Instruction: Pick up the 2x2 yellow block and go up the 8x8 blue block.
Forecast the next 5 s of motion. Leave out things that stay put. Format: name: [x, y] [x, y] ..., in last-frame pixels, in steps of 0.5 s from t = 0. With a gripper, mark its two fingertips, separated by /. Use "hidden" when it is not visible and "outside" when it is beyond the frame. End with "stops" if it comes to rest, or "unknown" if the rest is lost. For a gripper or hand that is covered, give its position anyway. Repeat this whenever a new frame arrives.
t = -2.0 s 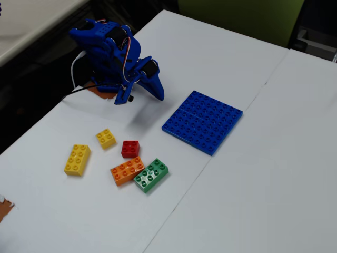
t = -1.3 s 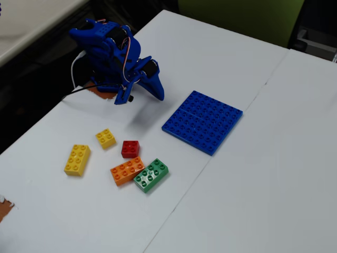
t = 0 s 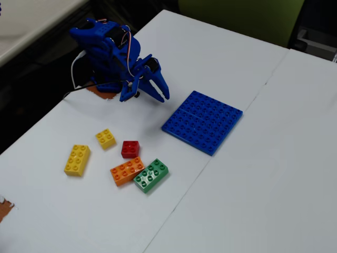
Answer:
small yellow 2x2 block: [106, 139] [106, 139] [106, 139] [106, 139] [106, 139] [106, 139] [106, 139] [105, 139] [107, 132] [124, 95] [152, 54]
blue robot gripper: [163, 102]/[168, 99] [160, 100]/[162, 97] [145, 98]/[149, 94] [124, 102]/[134, 94] [101, 126]/[120, 111] [92, 139]/[120, 120] [91, 144]/[117, 126] [94, 145]/[117, 130] [99, 138]/[115, 126] [117, 101]/[132, 89] [144, 61]/[158, 46]

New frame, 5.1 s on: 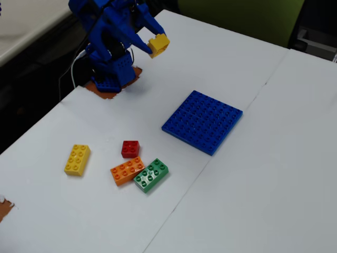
small yellow 2x2 block: [158, 45] [177, 13] [205, 66] [205, 84] [203, 91] [203, 93] stops
blue robot gripper: [151, 53]/[164, 36] [171, 22]/[179, 5] [199, 74]/[208, 58] [200, 92]/[209, 78] [198, 98]/[207, 84] [197, 100]/[207, 86] [196, 102]/[207, 88] stops

